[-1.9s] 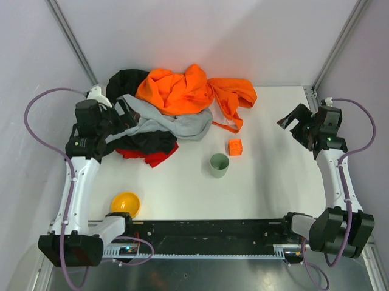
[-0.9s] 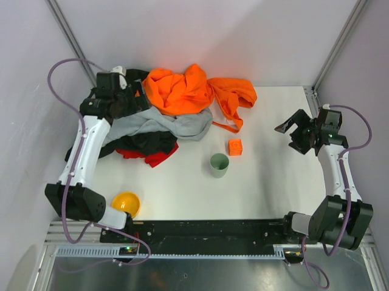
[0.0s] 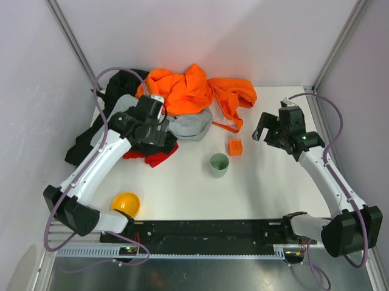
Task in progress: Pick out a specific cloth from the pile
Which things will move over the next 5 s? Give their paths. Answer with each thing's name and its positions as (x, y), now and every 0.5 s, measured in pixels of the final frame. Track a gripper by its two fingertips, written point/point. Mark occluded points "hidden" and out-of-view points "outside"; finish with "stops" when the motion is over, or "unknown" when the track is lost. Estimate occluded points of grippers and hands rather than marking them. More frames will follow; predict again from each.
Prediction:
black cloth: (120, 137) (120, 137) (120, 137) (120, 137) (120, 137) (121, 136) (124, 130) (126, 119) (126, 123) (127, 127) (126, 131)
grey cloth: (153, 122) (153, 122) (153, 122) (153, 122) (153, 122) (154, 121) (153, 109) (164, 98) (161, 104) (159, 109) (159, 110)
robot's left gripper: (136, 133)/(159, 139) (138, 143)/(159, 150) (143, 138)/(163, 145) (144, 124)/(164, 131) (150, 121)/(168, 130) (162, 123)/(165, 124) (156, 97)/(158, 97) (139, 65)/(141, 65) (156, 89)/(157, 89) (151, 98)/(169, 93) (153, 87)/(173, 82)
robot's right gripper: (254, 135)/(274, 141) (257, 140)/(279, 146) (262, 144)/(283, 151) (256, 143)/(277, 150) (256, 143)/(276, 150) (255, 144)/(275, 152) (251, 144)/(271, 151) (248, 144)/(267, 151) (245, 145)/(265, 151) stops

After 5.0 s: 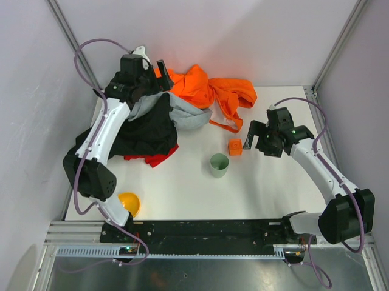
black cloth: (126, 131) (124, 133) (122, 135) (122, 135) (121, 135) (121, 133) (131, 104) (135, 98) (132, 115) (133, 120) (134, 123)
grey cloth: (159, 110) (156, 109) (153, 108) (153, 108) (153, 108) (153, 107) (165, 106) (171, 108) stops
robot's left gripper: (153, 88)/(173, 83) (158, 115)/(178, 114) (157, 135)/(178, 141) (151, 145)/(170, 154) (157, 148)/(170, 155) (157, 137)/(158, 137) (151, 83)/(151, 83) (152, 66)/(152, 66) (154, 107)/(154, 106) (146, 117)/(159, 109) (140, 129)/(154, 116)
robot's right gripper: (244, 147)/(264, 153) (243, 148)/(263, 153) (236, 153)/(256, 157) (236, 154)/(256, 158) (235, 153)/(255, 157) (238, 150)/(258, 155) (240, 149)/(259, 154) (241, 148)/(260, 153) (240, 144)/(260, 149) (234, 133)/(253, 137) (223, 131)/(242, 134)

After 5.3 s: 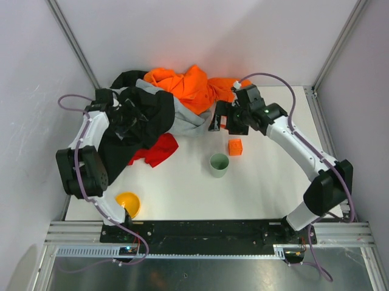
black cloth: (134, 125) (133, 126) (133, 126) (133, 126) (132, 125) (119, 125) stops
robot's left gripper: (135, 135)/(148, 120) (133, 141)/(146, 126) (128, 139)/(144, 127) (140, 136)/(161, 136) (142, 134)/(144, 134) (120, 133)/(120, 133) (116, 136)/(116, 136) (118, 134)/(118, 134) stops
robot's right gripper: (210, 129)/(229, 132) (176, 135)/(195, 135) (168, 151)/(186, 149) (168, 155)/(186, 154) (166, 152)/(185, 151) (160, 153)/(179, 152) (155, 163)/(173, 158) (156, 163)/(173, 160) (151, 153)/(168, 154) (155, 152)/(155, 152) (165, 154)/(165, 154)

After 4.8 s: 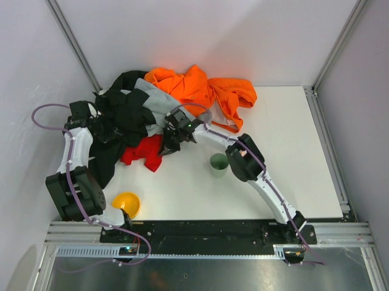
red cloth: (145, 150) (148, 149) (158, 148) (167, 147) (173, 148) (173, 149) (171, 152) (165, 156) (166, 154) (171, 146) (181, 110)
robot's right gripper: (159, 154)/(159, 154) (170, 147)/(170, 147) (171, 125)/(171, 125) (171, 115)/(171, 115) (169, 139)/(186, 135) (172, 149)/(190, 144) (167, 159)/(184, 153) (165, 164)/(179, 156) (172, 161)/(175, 160) (174, 154)/(176, 153) (177, 106)/(180, 106)

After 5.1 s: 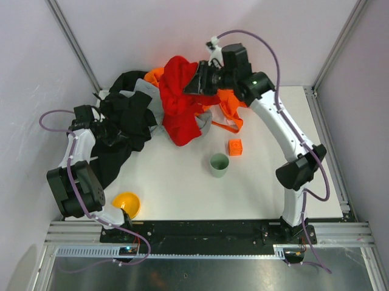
red cloth: (184, 100) (191, 87) (203, 78) (219, 76) (234, 76) (251, 78) (271, 84) (291, 90) (301, 122) (296, 145) (294, 153)
black cloth: (119, 130) (120, 129) (123, 130) (124, 130) (125, 130) (126, 132) (127, 135) (128, 138) stops
robot's left gripper: (127, 137)/(127, 137) (129, 136)/(129, 135) (131, 135)/(146, 128) (133, 129)/(153, 124) (132, 118)/(155, 120) (117, 114)/(138, 119) (125, 103)/(150, 107) (148, 108)/(171, 111) (160, 110)/(182, 112) (162, 112)/(184, 113) (158, 114)/(178, 110)
robot's right gripper: (183, 93)/(186, 93) (191, 78)/(194, 79) (202, 72)/(205, 73) (230, 65)/(233, 66) (236, 70)/(239, 71) (244, 71)/(247, 72) (253, 73)/(256, 74) (284, 76)/(287, 78) (300, 116)/(302, 118) (289, 144)/(293, 148) (287, 139)/(302, 153)

